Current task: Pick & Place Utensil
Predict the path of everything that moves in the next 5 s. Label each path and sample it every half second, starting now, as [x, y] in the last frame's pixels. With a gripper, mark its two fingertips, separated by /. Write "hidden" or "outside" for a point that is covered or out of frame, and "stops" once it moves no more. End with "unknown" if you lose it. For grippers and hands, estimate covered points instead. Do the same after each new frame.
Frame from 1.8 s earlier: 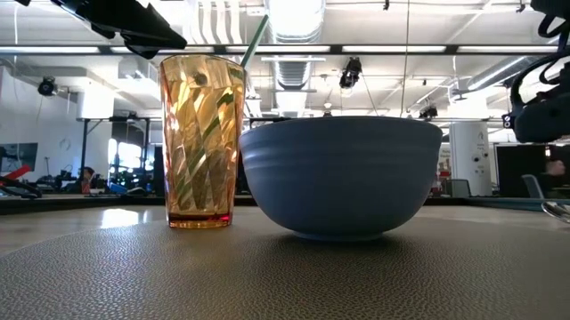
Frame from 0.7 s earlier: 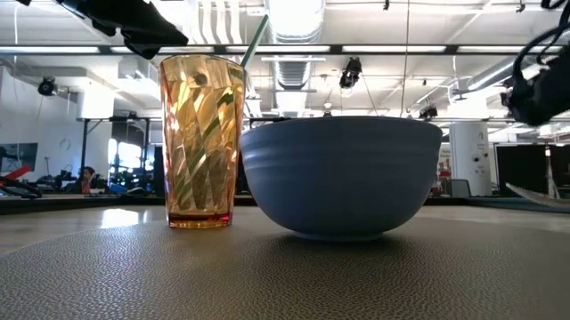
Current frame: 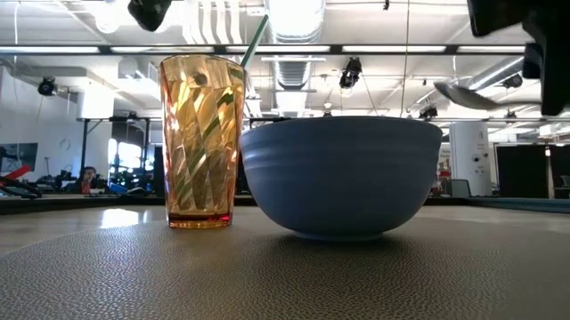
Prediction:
metal spoon: [506, 101] [490, 30] [444, 35] [407, 42] [383, 48] [362, 29] [344, 14] [340, 15] [336, 17] [331, 20] [331, 21]
robot's left gripper: outside outside outside [299, 2]/outside [314, 20]/[320, 1] [315, 26]/[321, 8] [316, 28]/[322, 10] [322, 29]/[328, 12] [323, 38]/[329, 21] [325, 33]/[326, 28] [326, 29]/[326, 29]
robot's right gripper: [553, 114]/[552, 115] [492, 39]/[491, 40] [440, 30]/[440, 30] [414, 50]/[413, 50] [389, 56]/[388, 55] [367, 31]/[367, 31] [349, 19]/[349, 18] [344, 21]/[344, 20] [340, 21]/[339, 21] stops

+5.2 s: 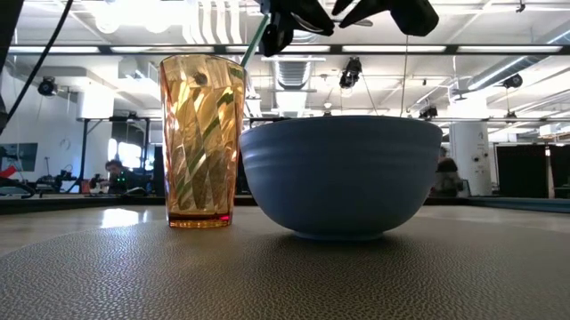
metal spoon: [330, 22] [328, 21] [323, 14] [299, 4] hidden hidden hidden hidden hidden hidden hidden
robot's left gripper: [325, 31]/[325, 30] [323, 31]/[324, 31] [319, 27]/[319, 26] outside outside outside outside outside outside outside outside
robot's right gripper: [342, 25]/[337, 15] [354, 10]/outside outside outside [409, 33]/[412, 30] [396, 52]/[400, 53] outside outside outside outside outside

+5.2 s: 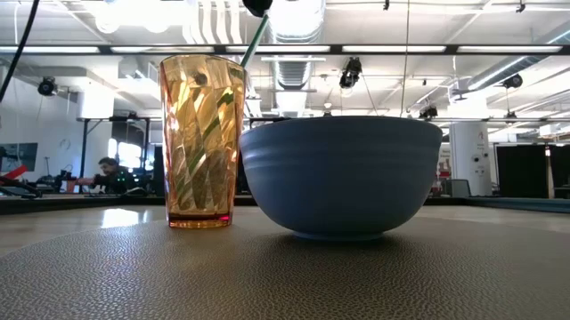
metal spoon: hidden [304, 7] [322, 18] [375, 23] [393, 32] [399, 38] [389, 68] [377, 106] [376, 128] hidden hidden
robot's right gripper: outside outside outside outside outside [399, 1]/[399, 1] [397, 55]/[397, 55] [374, 77]/[374, 77] [370, 100]/[370, 100] [363, 116]/[363, 116] [366, 125]/[367, 127]

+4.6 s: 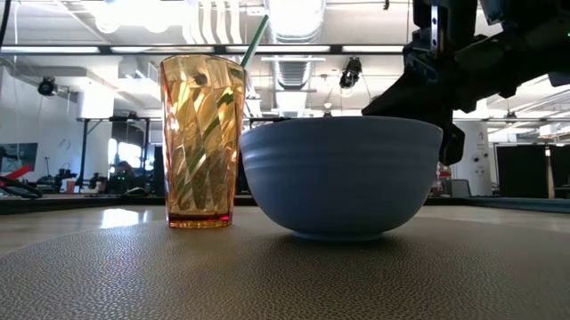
robot's left gripper: outside outside outside outside outside outside outside outside outside outside [131, 24]/[130, 24]
robot's right gripper: [363, 118]/[363, 118] [368, 128]/[368, 130] [370, 131]/[371, 138] [369, 126]/[371, 141] [374, 111]/[377, 129] [384, 104]/[386, 120] [398, 33]/[396, 53] outside outside outside outside

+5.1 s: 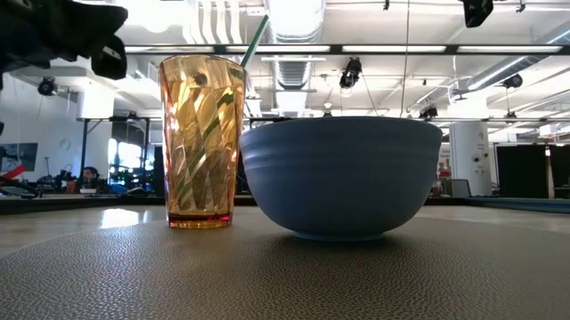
robot's left gripper: [129, 25]/[129, 25] [121, 19]/[121, 18] [125, 27]/[124, 27] [132, 45]/[131, 45] [132, 50]/[131, 50] [131, 58]/[131, 58] [121, 69]/[121, 69] [121, 74]/[120, 74] [138, 83]/[138, 83] [135, 99]/[134, 98] [134, 102]/[134, 102]
robot's right gripper: outside outside [443, 36]/[443, 36] [441, 65]/[441, 65] [450, 55]/[450, 55] [446, 83]/[446, 83] [469, 62]/[469, 62] [472, 64]/[472, 64] [445, 83]/[445, 83] stops

